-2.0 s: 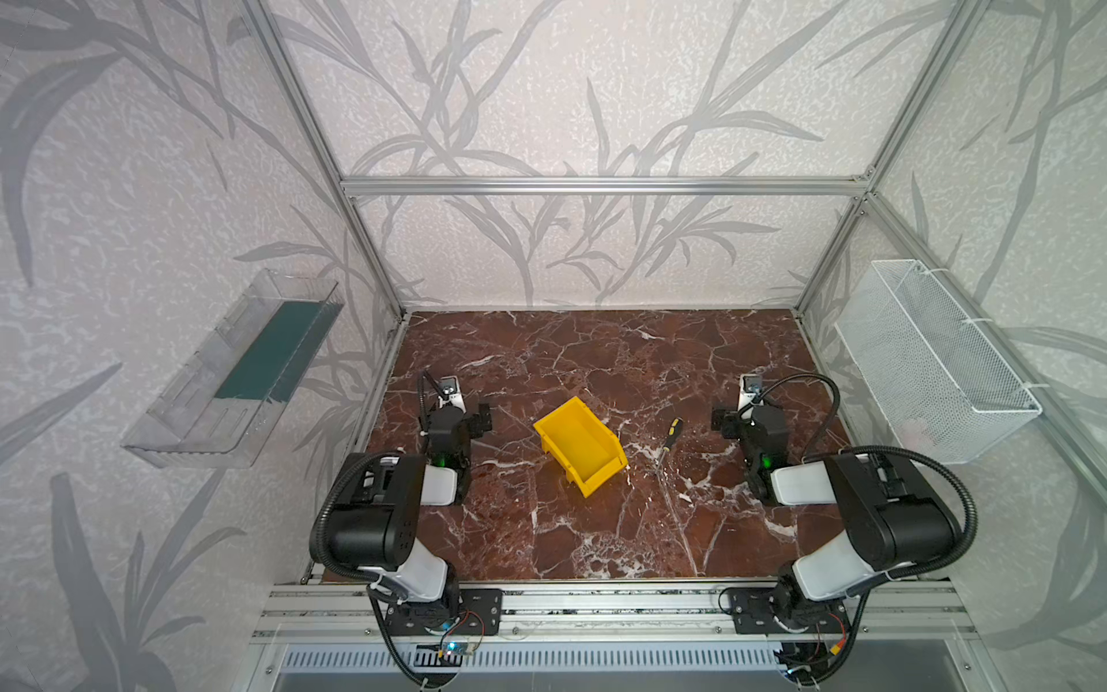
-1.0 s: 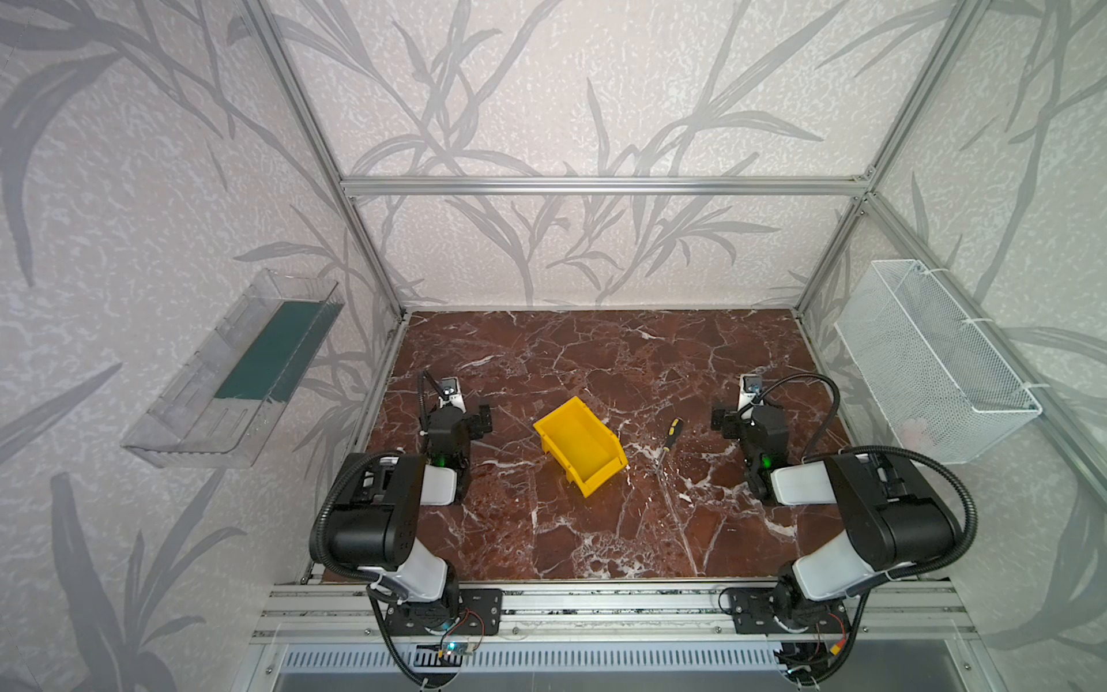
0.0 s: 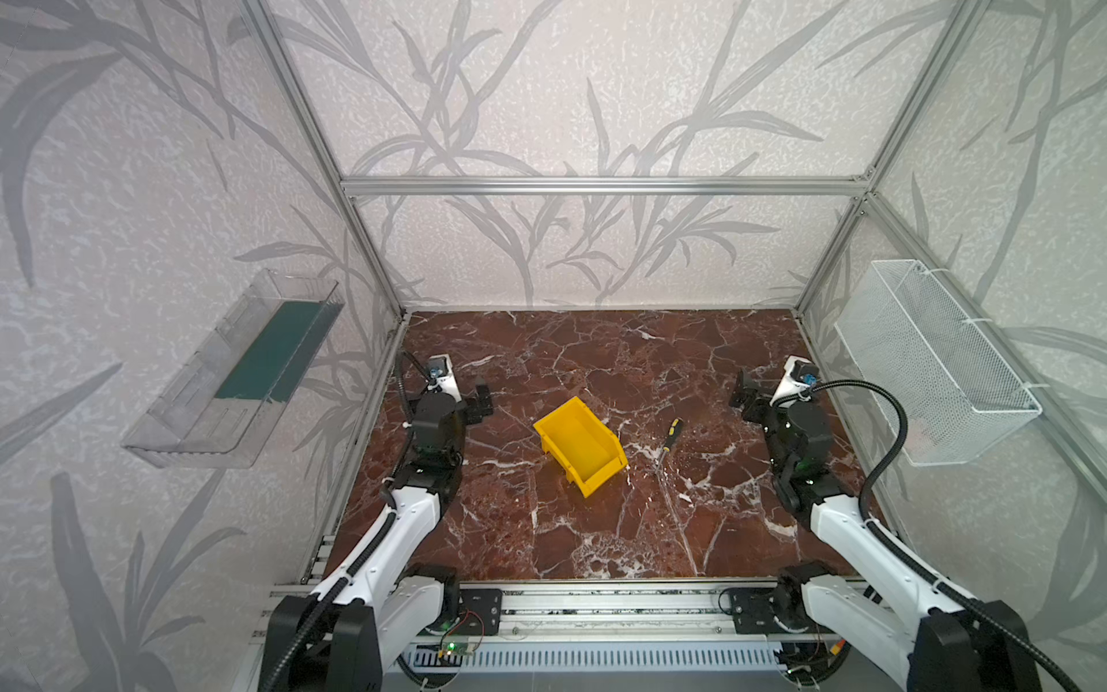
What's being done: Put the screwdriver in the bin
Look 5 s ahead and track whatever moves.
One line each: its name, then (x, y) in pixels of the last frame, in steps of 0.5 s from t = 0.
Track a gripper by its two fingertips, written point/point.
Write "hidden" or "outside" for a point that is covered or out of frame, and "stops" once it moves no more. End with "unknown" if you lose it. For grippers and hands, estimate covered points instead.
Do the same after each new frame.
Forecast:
black and yellow screwdriver: (671, 438) (671, 438) (671, 438) (671, 438) (671, 439) (685, 434) (605, 426) (597, 432) (588, 439) stops
left gripper: (420, 391)/(484, 389) (517, 394)/(572, 407) (574, 400)/(623, 420) (573, 410)/(619, 426) (567, 419)/(609, 432) (524, 400)/(576, 401) (500, 393)/(538, 401) (505, 399)/(539, 409) (509, 405)/(539, 416) stops
right gripper: (739, 379)/(789, 391) (707, 409)/(742, 410) (682, 428)/(707, 424) (666, 430)/(687, 430) (668, 436)/(678, 434) (683, 424)/(692, 419) (607, 405)/(614, 400) (595, 413)/(604, 410) (583, 422)/(594, 421) (576, 428)/(588, 428) (575, 429)/(588, 429)

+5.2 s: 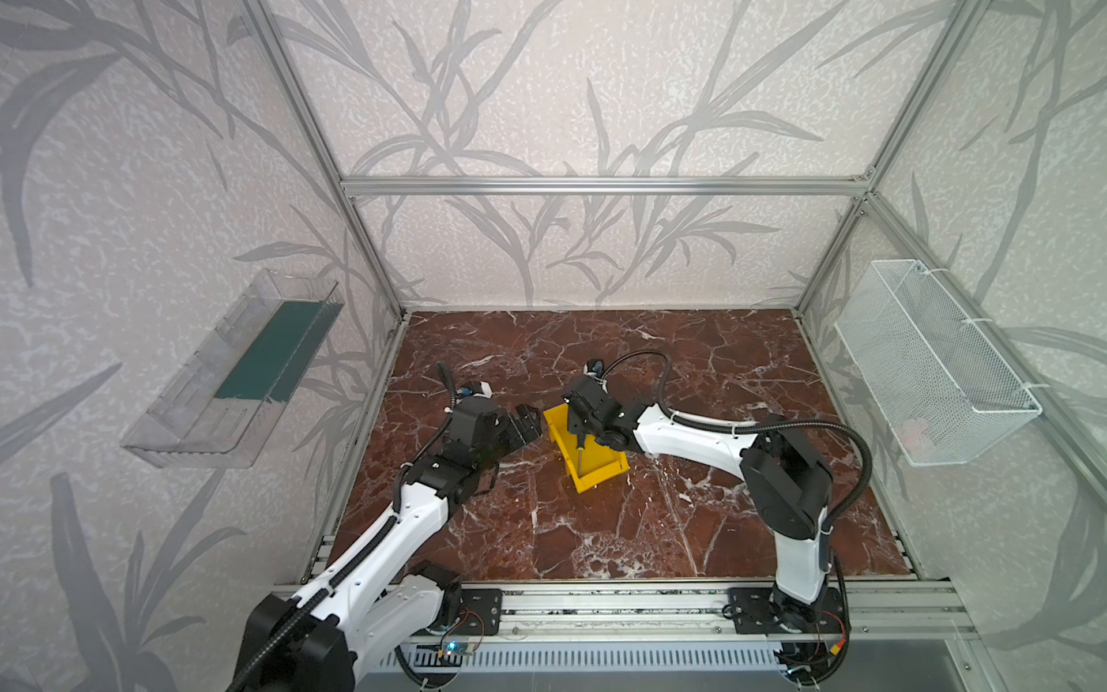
left gripper: (514, 407)/(541, 417) (476, 391)/(521, 394) (447, 397)/(495, 397) (418, 403)/(470, 400) (409, 408)/(464, 402) (413, 414)/(470, 403) stops
right gripper: (574, 429)/(588, 429) (619, 382)/(661, 379) (660, 396)/(710, 396) (700, 410)/(759, 413) (712, 417)/(774, 420) (705, 419)/(767, 418) (703, 420)/(765, 418) (725, 418)/(787, 425) (737, 416)/(798, 427) (716, 410)/(775, 410) (714, 410)/(773, 410)

